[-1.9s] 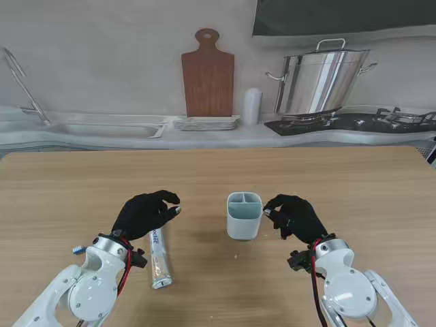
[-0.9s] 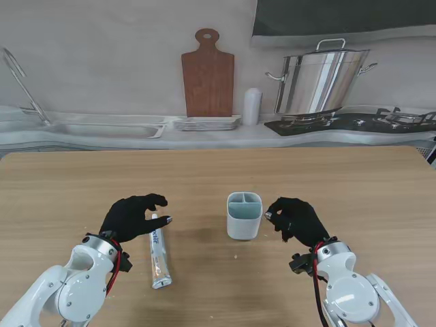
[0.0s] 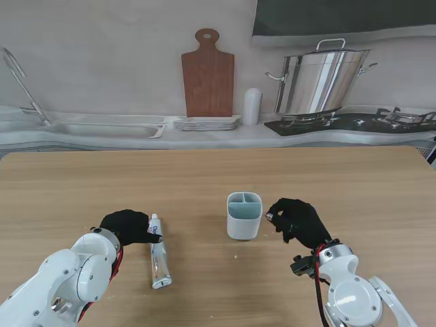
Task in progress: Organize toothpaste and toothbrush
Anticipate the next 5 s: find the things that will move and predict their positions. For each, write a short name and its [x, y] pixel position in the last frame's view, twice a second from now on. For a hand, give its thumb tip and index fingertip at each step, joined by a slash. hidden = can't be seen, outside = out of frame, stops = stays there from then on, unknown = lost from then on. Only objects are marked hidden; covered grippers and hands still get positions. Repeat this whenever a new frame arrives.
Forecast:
white toothpaste tube: [159, 253] [159, 253] [158, 252] [157, 251] [158, 248] [158, 243] [158, 236] [170, 215] [185, 197] [202, 184] [223, 190]
left black-gloved robot hand: [161, 238]/[146, 228] [164, 238]/[149, 227] [166, 245]/[162, 226] [176, 244]/[171, 222] [176, 243]/[179, 218] [173, 241]/[182, 219] [171, 235]/[179, 213] [181, 212]/[186, 189] [194, 193]/[200, 171] [211, 181]/[215, 158] [232, 185]/[233, 162]
right black-gloved robot hand: [268, 216]/[268, 214] [269, 217]/[268, 214] [269, 217]/[267, 214] [268, 217]/[267, 215] [268, 217]/[267, 215] [268, 217]/[267, 215] [269, 216]/[268, 214] [275, 213]/[272, 210] [282, 213]/[279, 205] [287, 214]/[283, 199] [288, 215]/[285, 192]

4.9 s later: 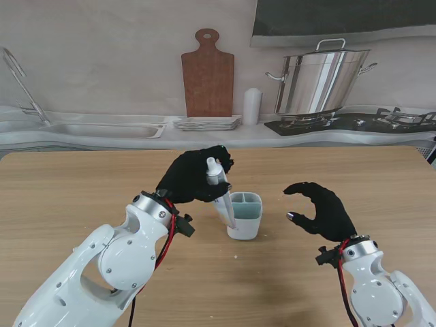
white toothpaste tube: [221, 191] [232, 187] [238, 181] [234, 175] [230, 177] [232, 180] [234, 181] [233, 182] [235, 186] [238, 192] [238, 195]
left black-gloved robot hand: [230, 186]/[232, 163] [240, 179]/[240, 156] [246, 172]/[245, 149] [242, 165]/[240, 143] [237, 166]/[234, 144] [239, 168]/[236, 148] [240, 169]/[238, 150] [240, 170]/[237, 150] [242, 174]/[240, 155] [246, 181]/[244, 163] [247, 184]/[245, 167]
right black-gloved robot hand: [288, 215]/[285, 192] [289, 216]/[286, 190] [290, 217]/[286, 190] [289, 218]/[285, 191] [287, 219]/[284, 193] [287, 221]/[285, 194] [287, 222]/[285, 195] stops

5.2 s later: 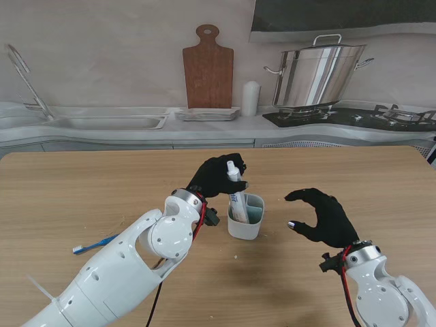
white toothpaste tube: [238, 195] [238, 197] [238, 201] [239, 205] stops
left black-gloved robot hand: [247, 185]/[245, 167] [248, 188]/[246, 168] [250, 191]/[247, 177] [253, 196]/[249, 181] [253, 196]/[247, 180] [252, 193]/[244, 178] [247, 189]/[239, 173] [222, 185]/[212, 167] [178, 200]/[169, 178] [152, 226]/[145, 206] [143, 239]/[136, 220]

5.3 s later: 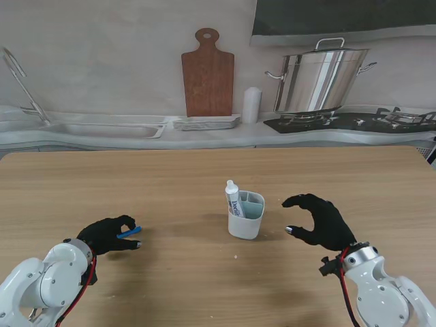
blue toothbrush: [108, 240] [112, 236] [122, 234] [133, 234] [133, 234] [133, 234] [136, 235] [138, 236] [136, 240] [134, 246] [134, 247]
left black-gloved robot hand: [140, 244]/[132, 227] [143, 242]/[137, 227] [147, 240]/[141, 230] [147, 241]/[141, 234] [145, 237]/[140, 219] [131, 251]/[127, 233] [123, 252]/[124, 237] [122, 250]/[126, 237] [118, 248]/[125, 236] [114, 247]/[124, 237] [114, 248]/[122, 238]

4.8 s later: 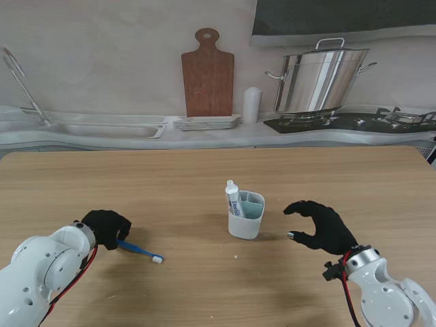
blue toothbrush: [134, 248] [134, 246] [135, 245] [137, 245] [139, 243] [140, 241] [143, 233] [152, 215] [167, 199] [180, 196] [191, 197]
left black-gloved robot hand: [114, 247]/[122, 238] [115, 248]/[123, 238] [117, 249]/[124, 238] [119, 251]/[126, 239] [121, 253]/[128, 238] [123, 253]/[130, 238] [127, 247]/[131, 233] [137, 232]/[139, 219] [153, 219]/[154, 206] [169, 215]/[172, 202] [180, 216]/[183, 202]
right black-gloved robot hand: [289, 235]/[285, 213] [289, 235]/[285, 213] [289, 236]/[285, 214] [290, 236]/[285, 215] [290, 236]/[285, 215] [290, 236]/[286, 214] [291, 234]/[288, 213] [282, 232]/[280, 209] [254, 232]/[250, 204] [227, 224]/[223, 191] [215, 215]/[213, 181]

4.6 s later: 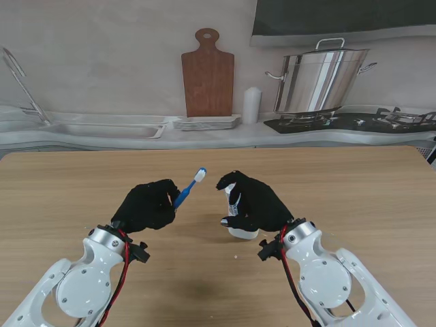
blue toothbrush: [183, 195] [193, 197] [200, 197] [204, 197] [207, 197] [209, 199] [213, 201] [215, 201] [217, 202] [225, 198] [258, 181]
left black-gloved robot hand: [172, 215]/[175, 201] [183, 217]/[186, 202] [190, 216]/[193, 202] [194, 216]/[197, 201] [196, 216]/[199, 202] [197, 217]/[200, 202] [199, 218]/[201, 203] [202, 218]/[204, 203] [207, 216]/[207, 196] [209, 218]/[208, 179] [204, 208]/[199, 164]
right black-gloved robot hand: [222, 222]/[218, 188] [212, 213]/[211, 178] [206, 210]/[207, 179] [203, 207]/[204, 184] [201, 205]/[202, 187] [201, 207]/[202, 192] [204, 208]/[204, 196] [207, 207]/[206, 197] [212, 207]/[209, 197] [219, 206]/[216, 196] [252, 189]/[249, 179]

